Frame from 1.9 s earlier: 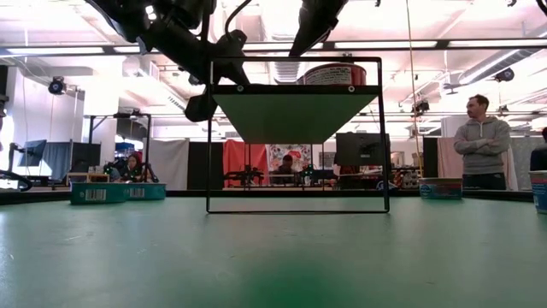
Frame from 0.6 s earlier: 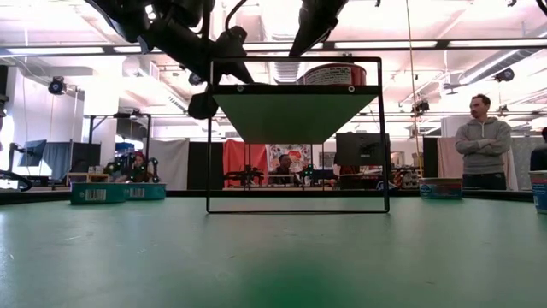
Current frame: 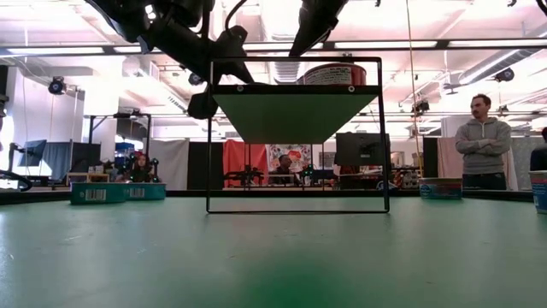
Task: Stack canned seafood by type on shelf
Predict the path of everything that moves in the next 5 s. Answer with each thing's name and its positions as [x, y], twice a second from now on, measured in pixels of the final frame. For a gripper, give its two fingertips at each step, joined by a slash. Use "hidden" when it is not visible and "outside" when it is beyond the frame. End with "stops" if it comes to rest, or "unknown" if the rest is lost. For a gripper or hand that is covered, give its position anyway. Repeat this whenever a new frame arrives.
robot's right gripper: [292, 58]/[292, 58] [289, 56]/[289, 56] [264, 65]/[264, 65] [258, 80]/[258, 80] [259, 82]/[259, 82] [258, 75]/[258, 75] [254, 74]/[255, 74] [254, 74]/[254, 74] [255, 77]/[255, 77] [255, 83]/[255, 83] [259, 75]/[259, 75]

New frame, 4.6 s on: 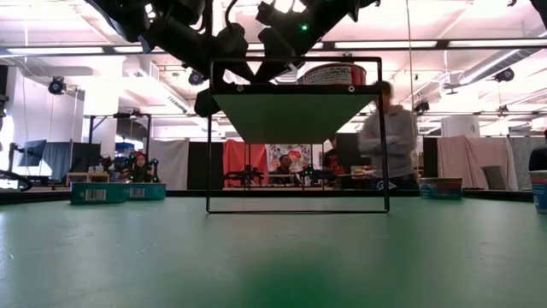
robot's right gripper: [255, 83]/[255, 83] [260, 73]/[260, 73] [264, 64]/[264, 64] [260, 65]/[260, 65] [256, 74]/[256, 74] stops

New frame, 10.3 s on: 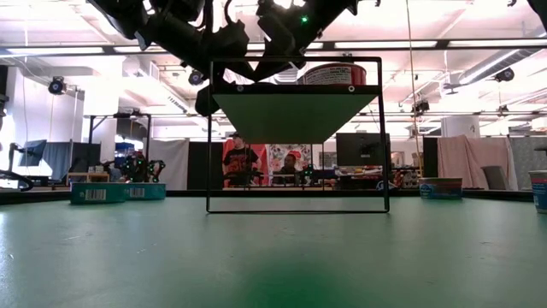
robot's left gripper: [257, 80]/[253, 102] [256, 81]/[253, 103] [256, 83]/[252, 104] [257, 79]/[254, 100] [257, 79]/[254, 100] [257, 79]/[254, 100] [253, 86]/[249, 107] [234, 57]/[236, 73] [198, 76]/[196, 82] [196, 91]/[197, 94] [196, 110]/[200, 112]
robot's right gripper: [255, 79]/[255, 79] [255, 80]/[255, 80] [253, 79]/[254, 79] [248, 84]/[248, 84] [252, 87]/[252, 88] [254, 89]/[254, 89] [254, 89]/[254, 89] [268, 61]/[268, 61] [310, 51]/[310, 52] [373, 82]/[373, 82] [406, 113]/[407, 113]

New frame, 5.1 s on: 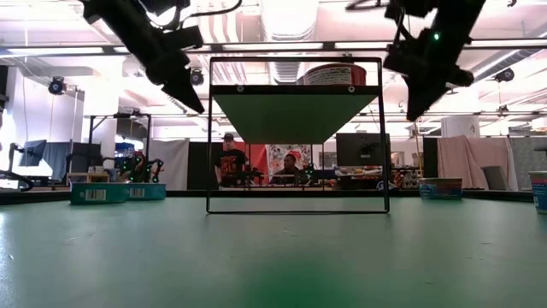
blue and orange round can: [440, 188] [440, 188] [440, 188] [440, 188] [440, 188] [440, 188] [441, 189] [439, 189] [444, 189] [449, 190] [467, 190]
robot's left gripper: [198, 110]/[201, 112] [206, 96]/[211, 96] [210, 90]/[214, 87] [200, 82]/[208, 88] [195, 82]/[203, 90] stops
robot's right gripper: [411, 120]/[411, 120] [440, 149]/[440, 149] [444, 151]/[445, 150] [450, 149]/[450, 149] [436, 152]/[436, 152] [444, 176]/[444, 176] [445, 182]/[445, 182] [443, 182]/[444, 182] [436, 184]/[436, 184] [443, 184]/[444, 184] [473, 180]/[473, 179]

